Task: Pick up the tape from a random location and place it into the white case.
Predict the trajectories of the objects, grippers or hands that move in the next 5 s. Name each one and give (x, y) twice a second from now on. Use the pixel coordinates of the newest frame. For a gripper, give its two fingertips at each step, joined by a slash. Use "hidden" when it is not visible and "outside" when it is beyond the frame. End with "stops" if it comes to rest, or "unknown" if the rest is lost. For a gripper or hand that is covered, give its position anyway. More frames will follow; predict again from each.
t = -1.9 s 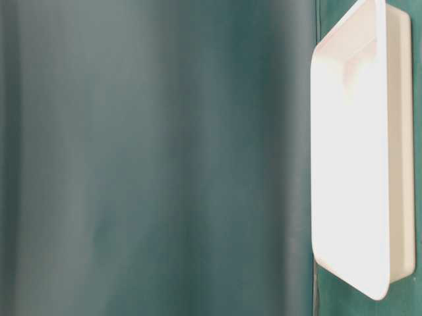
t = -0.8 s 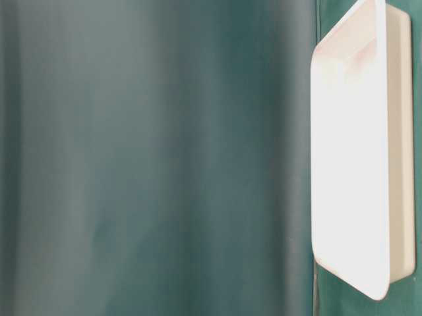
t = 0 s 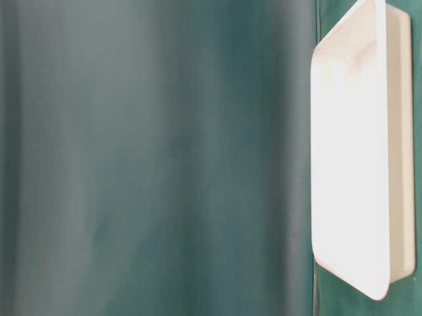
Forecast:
left gripper: outside outside outside outside (225, 302)/(229, 304) (250, 311)/(249, 308) (256, 313)/(253, 309) (256, 313)/(253, 309) (334, 311)/(330, 309) outside outside

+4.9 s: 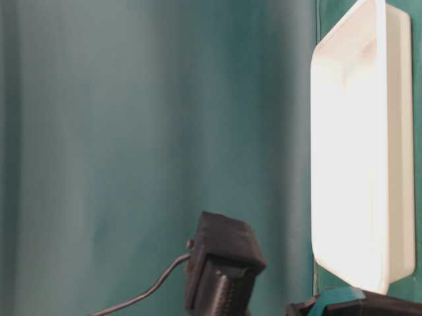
yellow tape roll: hidden hidden hidden hidden (325, 305) (197, 304) (192, 307) (192, 306) (200, 296) (205, 288) (208, 260)
left gripper: outside outside outside outside outside outside outside outside (219, 296)/(214, 288) (217, 288)/(212, 285) (219, 254)/(214, 255)

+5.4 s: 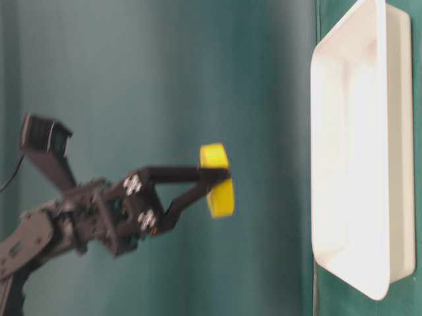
yellow tape roll: (218, 180) (227, 166) (243, 157) (270, 155) (311, 155) (351, 156) (360, 157) stops
left gripper: (230, 174)/(226, 173) (241, 159)/(237, 158) (259, 148)/(255, 148) (287, 144)/(284, 145) (330, 144)/(326, 145) (371, 146)/(365, 146) (354, 148)/(347, 148) (297, 152)/(287, 151) (269, 163)/(257, 161) (257, 178)/(244, 173) (245, 193)/(231, 186)

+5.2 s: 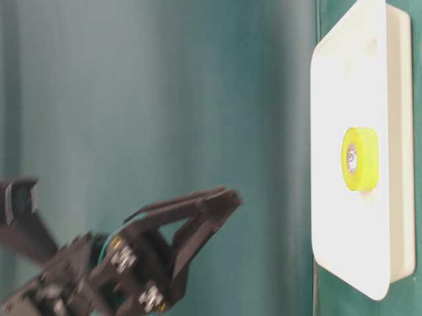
left gripper: (240, 199)/(226, 191) (214, 239)/(202, 223) outside outside outside outside outside outside outside outside outside
right gripper: outside outside outside outside outside outside outside (204, 79)/(189, 80) (227, 225)/(200, 231) (275, 246)/(243, 251) (329, 237)/(290, 243)

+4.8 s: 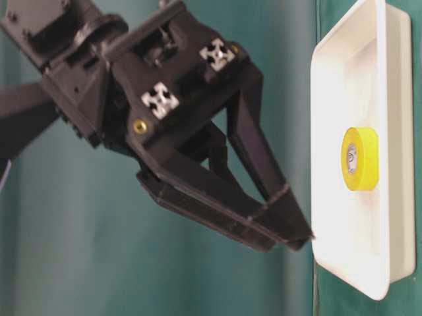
right gripper: (305, 242)/(270, 247) (359, 230)/(315, 239) (360, 229)/(315, 239) (364, 229)/(318, 238) (377, 230)/(328, 239) outside outside outside outside outside (341, 191)/(324, 196)

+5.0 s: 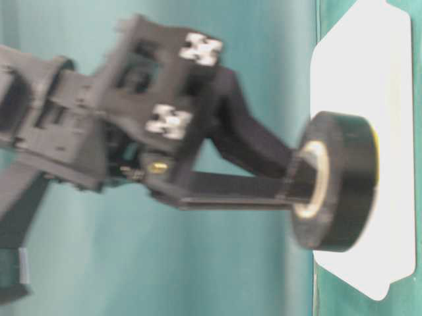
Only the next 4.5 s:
black tape roll: (334, 182) (244, 197) (245, 196) (245, 196) (245, 196) (236, 197) (234, 190) (239, 176) (240, 109) (236, 92)
right gripper: (343, 191)/(326, 196) (248, 205)/(237, 209) (249, 205)/(237, 209) (249, 205)/(238, 209) (249, 205)/(238, 209) (242, 204)/(231, 205) (240, 193)/(231, 192) (245, 176)/(237, 175) (245, 110)/(239, 110) (241, 94)/(235, 94)

